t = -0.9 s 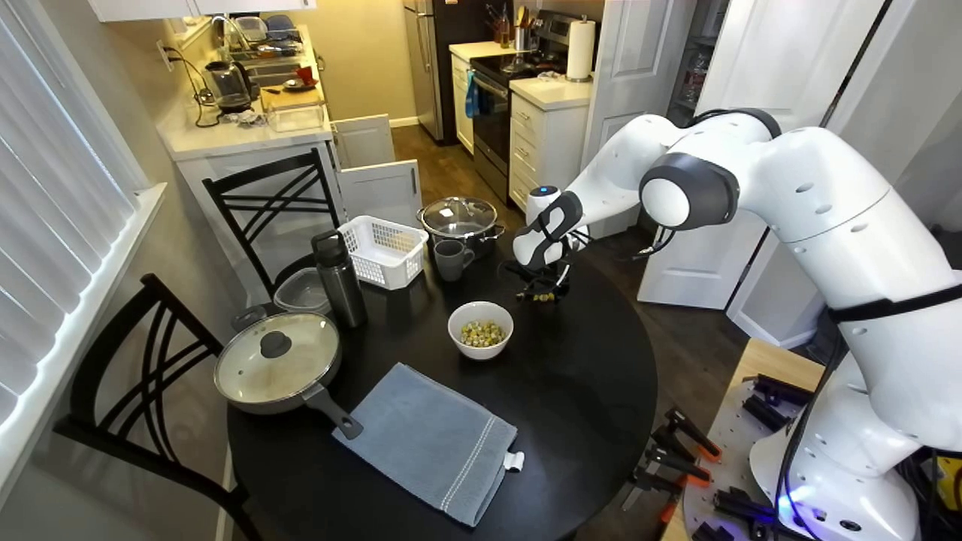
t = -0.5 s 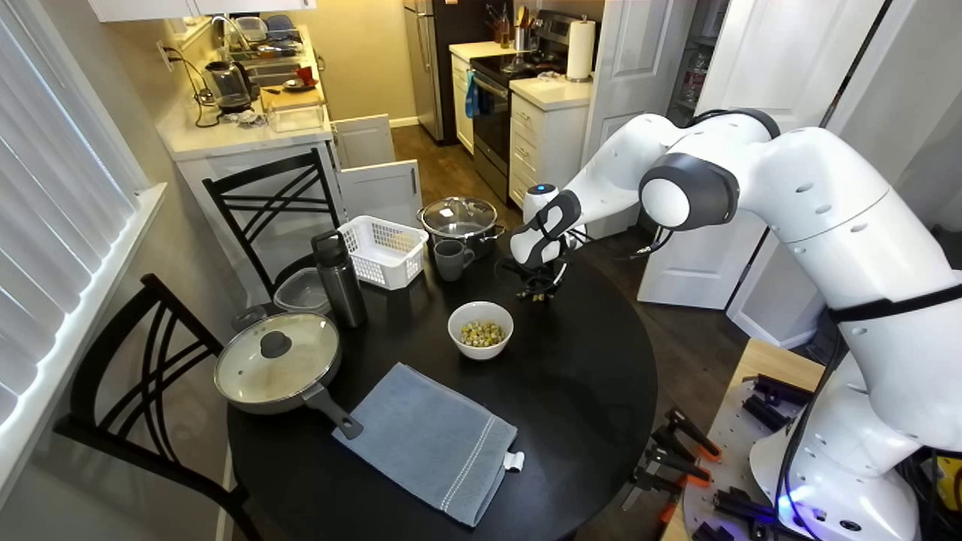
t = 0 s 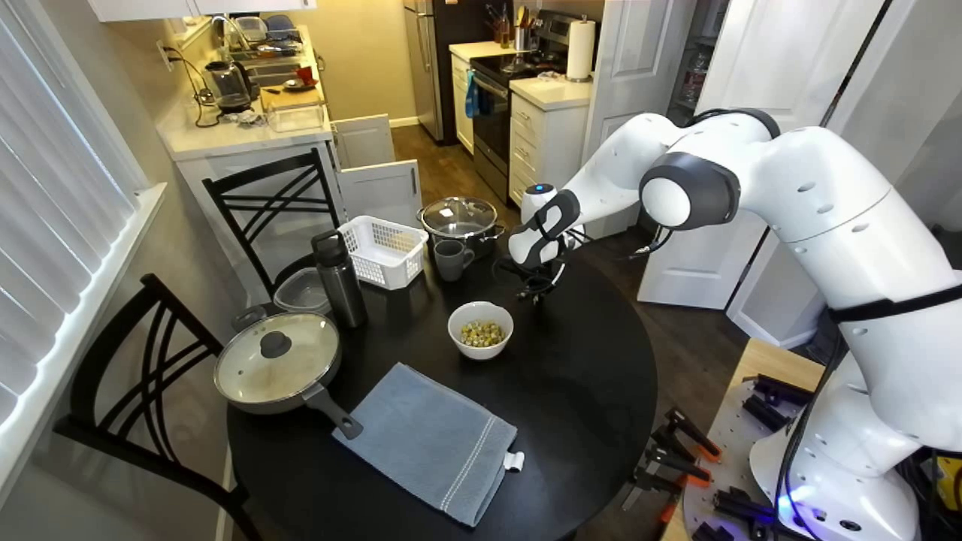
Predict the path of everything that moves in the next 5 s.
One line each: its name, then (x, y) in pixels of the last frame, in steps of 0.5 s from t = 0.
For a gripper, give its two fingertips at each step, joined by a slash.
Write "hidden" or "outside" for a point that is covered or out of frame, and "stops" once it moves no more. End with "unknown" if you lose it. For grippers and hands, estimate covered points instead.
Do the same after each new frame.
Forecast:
small yellow-green food piece: (537, 299) (520, 293) (490, 293) (483, 331) stops
gripper: (541, 299)/(537, 297) (520, 291)/(515, 289) (494, 288)/(489, 286) (513, 298)/(494, 296) (541, 283)/(507, 280) (557, 291)/(525, 288) (553, 292)/(523, 286) (552, 294)/(524, 287) (550, 293)/(524, 284) (547, 297)/(522, 287) (538, 298)/(519, 290)

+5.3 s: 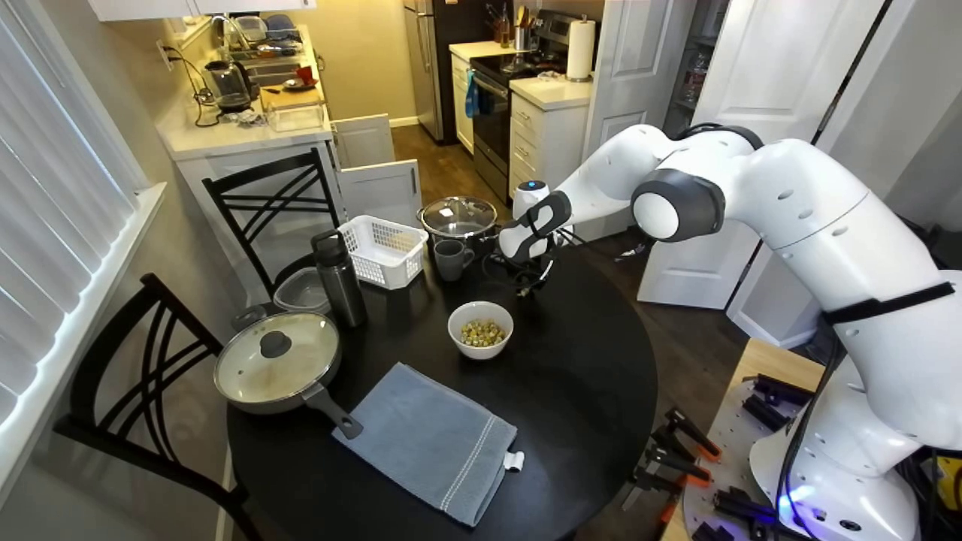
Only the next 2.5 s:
small yellow-green food piece: (523, 293) (507, 288) (492, 283) (479, 283) (479, 301) (479, 319)
gripper: (532, 295)/(521, 290) (525, 294)/(520, 292) (501, 277)/(496, 275) (483, 284)/(477, 282) (502, 292)/(484, 288) (518, 289)/(483, 281)

